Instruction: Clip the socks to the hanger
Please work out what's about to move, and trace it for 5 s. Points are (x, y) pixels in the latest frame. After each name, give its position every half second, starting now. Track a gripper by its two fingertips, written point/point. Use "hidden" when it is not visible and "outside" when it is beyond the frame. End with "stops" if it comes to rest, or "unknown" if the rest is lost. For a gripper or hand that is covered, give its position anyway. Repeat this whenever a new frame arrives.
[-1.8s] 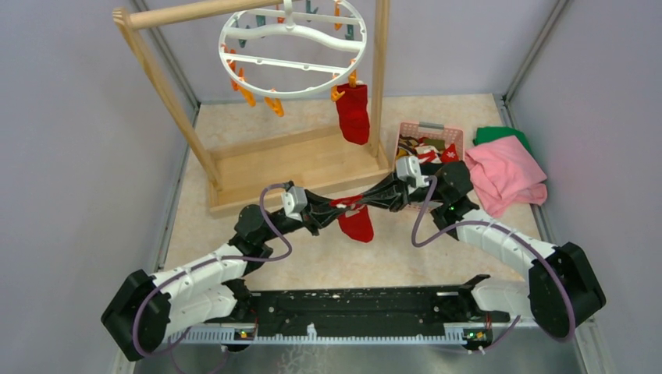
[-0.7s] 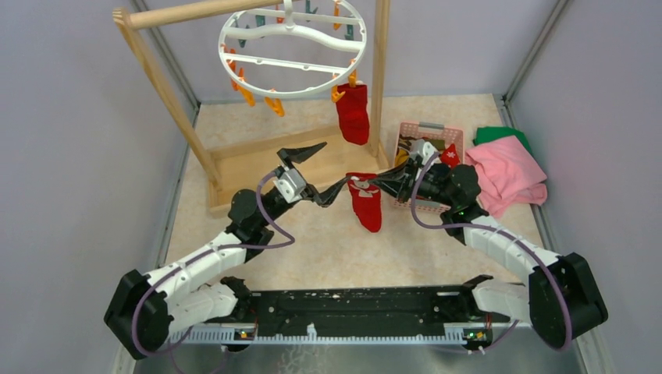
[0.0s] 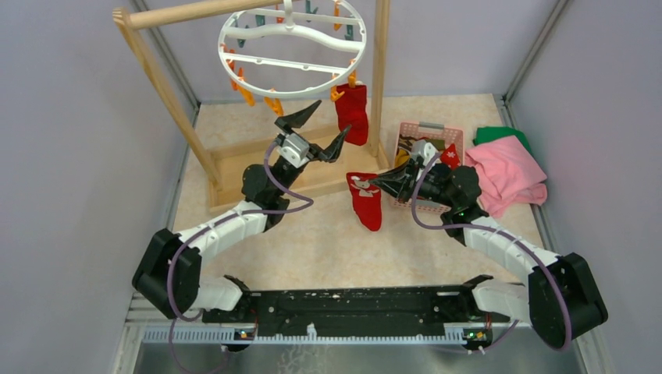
robot's left gripper: (321, 101)/(349, 124) (325, 92)/(349, 110) (323, 87)/(346, 102) (326, 84)/(347, 98) (330, 83)/(348, 95) (334, 85)/(349, 96) (335, 83)/(349, 93) (336, 81)/(354, 95) (334, 77)/(352, 89) stops

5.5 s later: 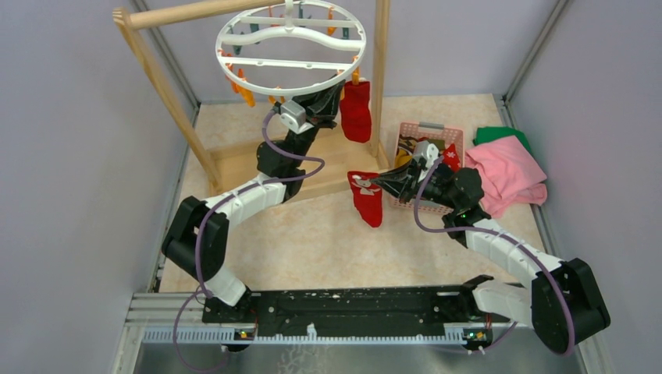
red sock with white pattern: (366, 197) (356, 182) (342, 161) (333, 145) (332, 141) (332, 140) (333, 138) (335, 135) (337, 133) (333, 132) (328, 132)
plain red sock: (356, 111) (355, 112) (355, 111) (357, 112) (358, 114) (357, 114) (358, 114) (358, 115) (358, 112) (355, 118) (352, 124)
robot's left gripper: (339, 76)/(343, 78) (339, 76)/(342, 78) (338, 77)/(342, 79) (339, 77)/(343, 79) (339, 77)/(342, 79) (339, 77)/(342, 79) (339, 77)/(343, 80) (340, 78)/(343, 80) (337, 76)/(351, 86) (320, 81)/(348, 99) (307, 118)/(333, 138)
robot's right gripper: (370, 177)/(371, 176) (362, 159)/(362, 159) (345, 130)/(345, 130) (341, 112)/(341, 111) (343, 108)/(343, 108) (343, 106)/(343, 106) (345, 104)/(346, 103) (347, 102)/(347, 102) (348, 103)/(348, 102) (348, 111)/(348, 105) (355, 146)/(361, 126)

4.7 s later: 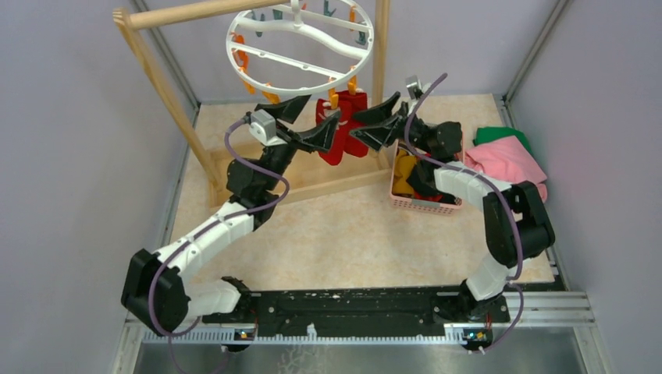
black sock: (429, 183) (429, 183) (429, 183) (429, 183) (429, 183) (429, 183) (424, 174) (421, 172) (420, 176) (426, 177) (428, 177)
robot's left gripper: (310, 93)/(338, 110) (304, 160)/(327, 179) (305, 203)/(324, 217) (304, 206)/(323, 219) (306, 209)/(324, 220) (307, 209)/(325, 220) (309, 208)/(326, 220) (312, 210)/(329, 222) stops
robot's right gripper: (350, 130)/(352, 114) (361, 156)/(374, 132) (370, 179)/(389, 161) (392, 180)/(419, 171) (414, 171)/(429, 173) (417, 181)/(423, 182) (434, 159)/(435, 159) (431, 164)/(433, 164) (408, 163)/(428, 162) (452, 162)/(467, 170) (463, 169)/(475, 180)

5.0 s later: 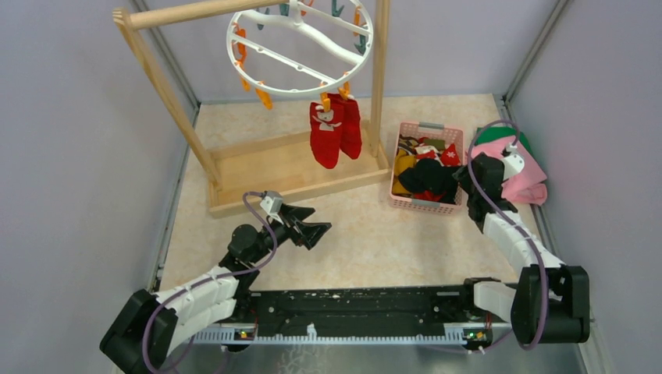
black sock: (428, 177) (430, 174) (433, 171) (435, 167) (424, 164) (408, 167) (369, 222) (361, 226) (353, 230) stops
robot's left gripper: (315, 210)/(330, 223) (316, 210)/(331, 224) (317, 209)/(332, 223) (319, 208)/(334, 223) (321, 208)/(335, 224) (324, 206)/(334, 229) (318, 205)/(331, 234) (325, 209)/(334, 232) (331, 206)/(338, 227) (335, 212)/(339, 225) (338, 215)/(341, 232)
robot's right gripper: (462, 169)/(473, 179) (459, 169)/(466, 176) (466, 162)/(468, 164) (475, 141)/(476, 141) (466, 110)/(467, 110) (413, 133)/(413, 133) (362, 199)/(362, 198) (351, 208)/(351, 208) stops

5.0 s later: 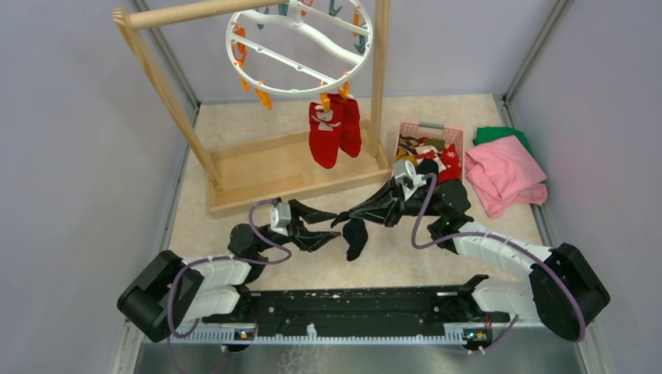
black sock: (354, 233) (351, 232) (347, 228) (345, 227) (340, 229) (340, 226) (347, 224) (350, 217) stops
robot's left gripper: (338, 215)/(341, 232) (340, 221)/(340, 221) (332, 207)/(332, 207) (338, 217)/(338, 217) (338, 217)/(338, 217) (333, 211)/(337, 221) (313, 194)/(331, 217) (284, 161)/(303, 169) (268, 126)/(286, 134) (258, 111)/(280, 121) (254, 91)/(276, 101)
robot's right gripper: (349, 212)/(348, 211) (349, 213)/(349, 212) (352, 219)/(354, 201) (353, 219)/(355, 199) (351, 217)/(351, 210) (352, 214)/(352, 214) (354, 210)/(354, 210) (356, 204)/(356, 203) stops

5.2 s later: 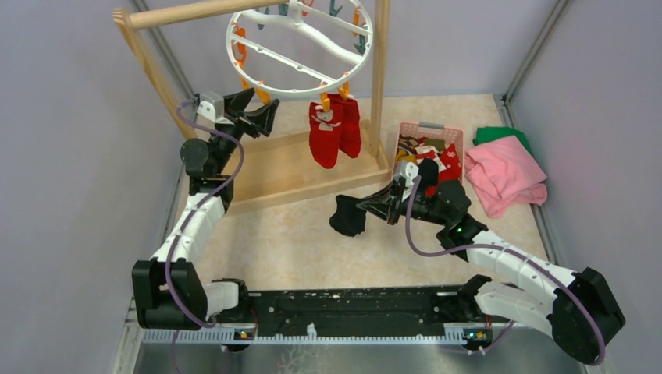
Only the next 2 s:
black sock: (348, 216) (348, 216) (348, 216) (343, 211) (332, 198)
robot's left gripper: (254, 89)/(276, 99) (251, 80)/(273, 90) (255, 80)/(270, 87) (260, 81)/(265, 83) (262, 81)/(266, 83)
robot's right gripper: (357, 202)/(357, 201) (357, 202)/(357, 201) (357, 201)/(358, 200) (358, 201)/(358, 201) (339, 185)/(340, 184)

